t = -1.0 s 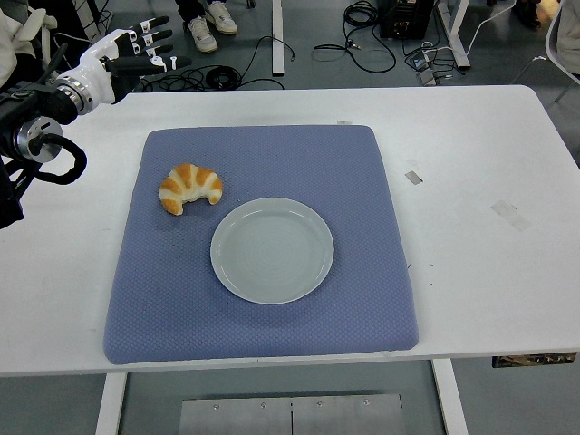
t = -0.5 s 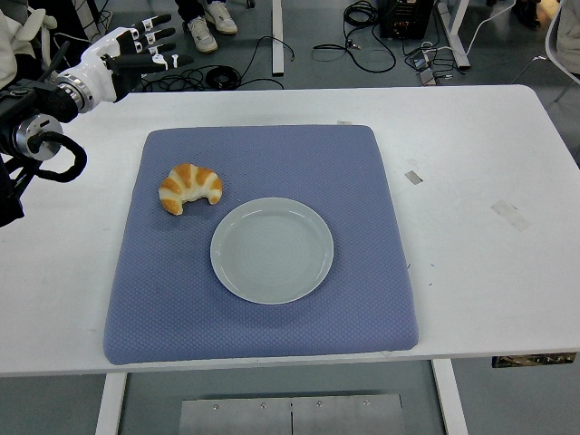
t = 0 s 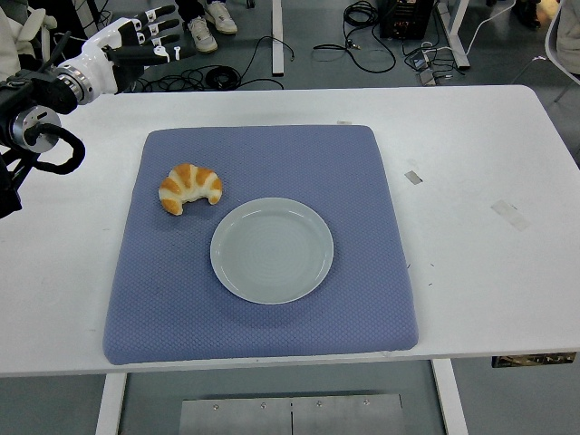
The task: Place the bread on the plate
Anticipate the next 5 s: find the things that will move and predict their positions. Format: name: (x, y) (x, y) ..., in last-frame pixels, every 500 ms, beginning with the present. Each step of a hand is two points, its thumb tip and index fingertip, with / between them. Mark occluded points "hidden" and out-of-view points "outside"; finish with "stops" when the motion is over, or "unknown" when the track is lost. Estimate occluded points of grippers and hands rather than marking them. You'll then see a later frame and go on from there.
croissant: (190, 187) (190, 187) (190, 187) (190, 187) (190, 187) (190, 187) (190, 187) (190, 190) (196, 187) (222, 178) (253, 182)
black and white robot hand: (196, 52)/(174, 8) (222, 106)/(208, 50) (208, 144)/(203, 87) (198, 159)/(203, 100) (192, 182)/(199, 128) (193, 194)/(202, 140) (193, 201)/(204, 147) (191, 197)/(203, 168) (198, 188)/(209, 167) (224, 179)/(236, 158) (255, 184)/(270, 162)

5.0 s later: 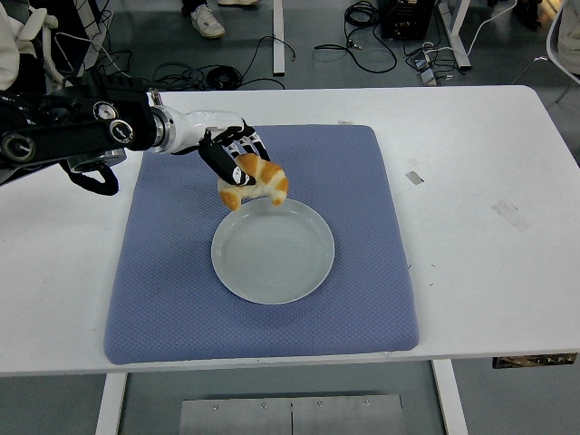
croissant: (253, 180) (263, 214) (266, 231) (264, 235) (265, 238) stops
black and white robot hand: (255, 182)/(269, 160) (265, 216)/(282, 196) (268, 234)/(285, 214) (267, 238)/(283, 218) (268, 240)/(285, 221) (266, 246)/(285, 217) (263, 228)/(286, 181) (253, 147)/(265, 84) (205, 60)/(195, 2) (164, 27)/(138, 0) (123, 22)/(89, 5)

